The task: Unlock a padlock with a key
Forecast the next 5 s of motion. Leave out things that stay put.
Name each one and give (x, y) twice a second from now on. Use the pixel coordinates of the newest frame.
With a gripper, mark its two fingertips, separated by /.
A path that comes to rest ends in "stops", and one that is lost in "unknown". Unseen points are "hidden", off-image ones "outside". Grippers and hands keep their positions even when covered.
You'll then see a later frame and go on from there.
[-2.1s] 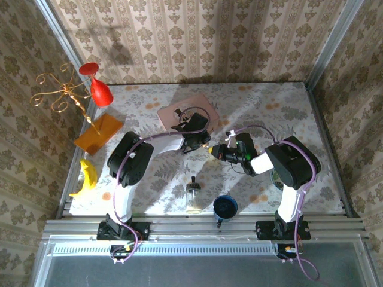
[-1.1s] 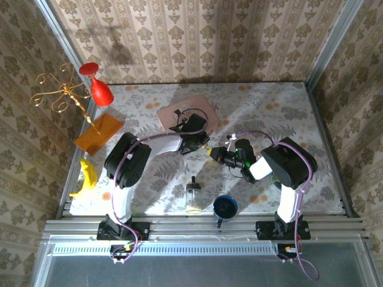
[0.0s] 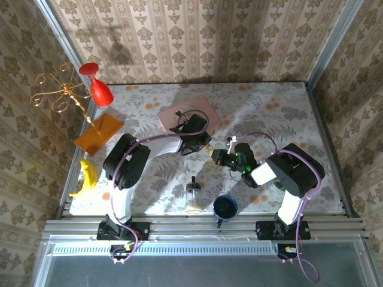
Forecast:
robot's right gripper: (212, 150)/(212, 150) (211, 151)/(211, 151) (210, 149)/(210, 149) (208, 148)/(208, 148) (207, 146)/(207, 146) (205, 146)/(208, 147) (213, 146)/(217, 148) (215, 144)/(218, 145) (213, 147)/(216, 148) (214, 150)/(216, 151) (213, 150)/(213, 150)

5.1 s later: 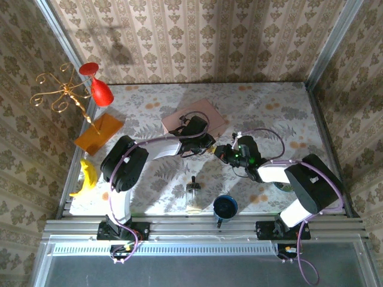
robot's right gripper: (213, 150)/(213, 150) (210, 148)/(210, 148) (209, 145)/(209, 147) (210, 145)/(210, 152) (225, 128)/(231, 131) (216, 159)/(221, 155) (208, 160)/(213, 155) (206, 157)/(208, 154) (206, 154)/(206, 153) (207, 151)/(207, 151) (208, 150)/(208, 150)

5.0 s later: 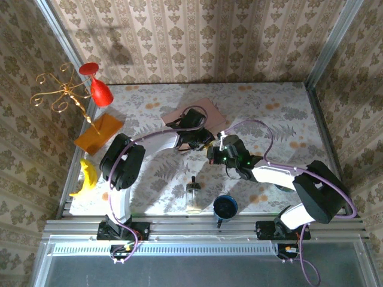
robot's left gripper: (210, 144)/(214, 141) (210, 146)/(213, 142) (210, 146)/(213, 143) (209, 146)/(213, 143) (206, 147)/(210, 144) (205, 149)/(209, 146) (204, 150)/(208, 147) (204, 150)/(208, 147) (204, 150)/(209, 147) (204, 150)/(208, 147) (207, 149)/(211, 145)
robot's right gripper: (208, 150)/(208, 150) (208, 149)/(208, 149) (221, 146)/(226, 148) (208, 150)/(213, 148) (211, 159)/(216, 153) (211, 157)/(216, 150) (206, 157)/(211, 149) (204, 154)/(207, 148) (205, 153)/(206, 150) (205, 152)/(206, 152) (208, 153)/(208, 153)

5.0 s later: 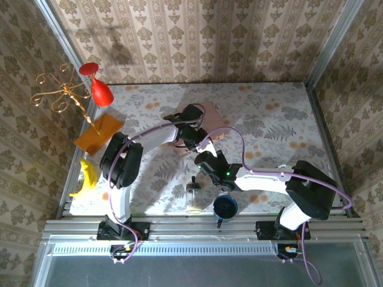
brass padlock: (204, 146) (208, 146) (211, 146) stops
small key: (208, 152) (212, 152) (216, 152) (218, 152) (219, 152) (219, 152) (219, 152) (219, 152) (219, 153) (217, 154) (216, 155)
robot's left gripper: (207, 149)/(211, 145) (209, 147)/(213, 144) (208, 150)/(218, 140) (201, 148)/(216, 135) (179, 128)/(198, 119) (154, 129)/(175, 123) (153, 134)/(174, 132) stops
robot's right gripper: (208, 153)/(208, 153) (212, 160)/(212, 160) (212, 155)/(217, 156) (221, 147)/(227, 148) (221, 141)/(226, 141) (216, 142)/(222, 141) (215, 141)/(219, 140) (212, 144)/(216, 143) (208, 142)/(212, 141) (207, 142)/(211, 141) (205, 145)/(208, 144)

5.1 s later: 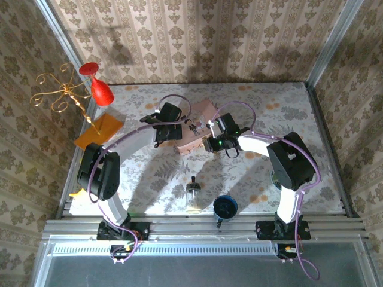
small key: (215, 155) (213, 158) (211, 159) (208, 159) (206, 158) (204, 157) (204, 157) (204, 157) (204, 157) (202, 155) (202, 153)
robot's left gripper: (154, 133)/(175, 132) (155, 133)/(176, 132) (155, 133)/(176, 132) (155, 133)/(177, 132) (156, 133)/(177, 132) (156, 133)/(177, 132) (168, 135)/(189, 135) (170, 140)/(190, 139) stops
robot's right gripper: (205, 145)/(208, 144) (206, 144)/(207, 144) (207, 144)/(207, 144) (208, 143)/(208, 143) (207, 142)/(207, 142) (207, 142)/(207, 142) (207, 142)/(207, 142) (208, 141)/(208, 141) (208, 141)/(208, 141) (208, 139)/(208, 139) (209, 137)/(209, 137)

